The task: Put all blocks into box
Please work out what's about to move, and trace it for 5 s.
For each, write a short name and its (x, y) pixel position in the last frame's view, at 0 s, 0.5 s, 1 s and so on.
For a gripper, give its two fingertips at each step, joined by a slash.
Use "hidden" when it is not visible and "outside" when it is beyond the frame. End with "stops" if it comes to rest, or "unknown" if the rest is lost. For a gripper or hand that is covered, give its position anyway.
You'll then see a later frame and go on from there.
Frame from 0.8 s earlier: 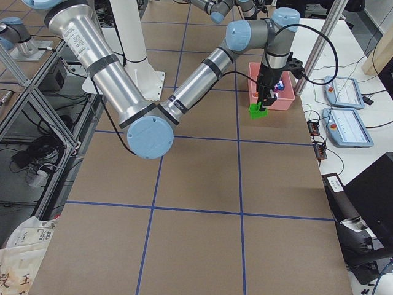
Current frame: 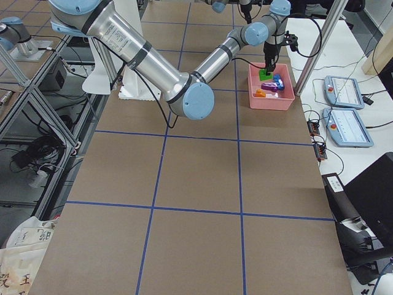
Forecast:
green block: (265, 75) (267, 81) (270, 86) (272, 92) (273, 95) hidden hidden hidden (273, 95) stops
robot's left gripper: (246, 21)/(248, 29) (239, 12)/(239, 20) (233, 10)/(232, 17) (232, 9)/(231, 16) (234, 3)/(232, 11) outside/(231, 3) outside/(227, 0) outside/(222, 1) stops
robot's right gripper: (267, 71)/(268, 75) (274, 70)/(275, 74) (276, 71)/(278, 74) (275, 61)/(278, 71) (282, 53)/(286, 64) (276, 78)/(283, 92) (254, 132)/(260, 148) (247, 157)/(251, 175) (244, 165)/(245, 185) (228, 179)/(230, 201) (225, 188)/(227, 211)

